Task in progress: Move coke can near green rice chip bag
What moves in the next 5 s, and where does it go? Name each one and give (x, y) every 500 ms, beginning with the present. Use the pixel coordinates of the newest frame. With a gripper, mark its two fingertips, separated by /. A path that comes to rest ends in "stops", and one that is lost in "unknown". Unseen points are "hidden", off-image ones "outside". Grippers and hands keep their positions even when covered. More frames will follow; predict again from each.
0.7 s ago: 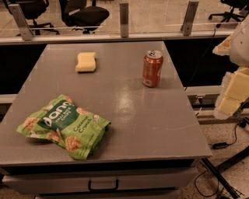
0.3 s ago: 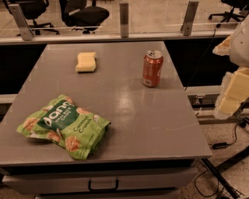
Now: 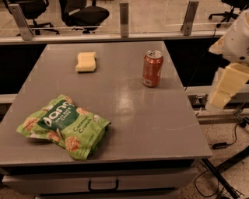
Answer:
red coke can: (153, 69) (153, 69) (153, 69) (153, 69) (153, 69) (151, 69) (144, 68) (137, 67) (125, 75) (114, 84) (111, 87)
robot gripper: (211, 110)/(210, 98) (188, 96)/(188, 85) (170, 87)/(171, 77) (156, 83)/(158, 72) (150, 81)/(153, 69) (144, 78)/(148, 67) (138, 75)/(141, 65) (132, 72)/(134, 63) (120, 79)/(123, 69) (110, 89)/(112, 78) (106, 93)/(109, 81)

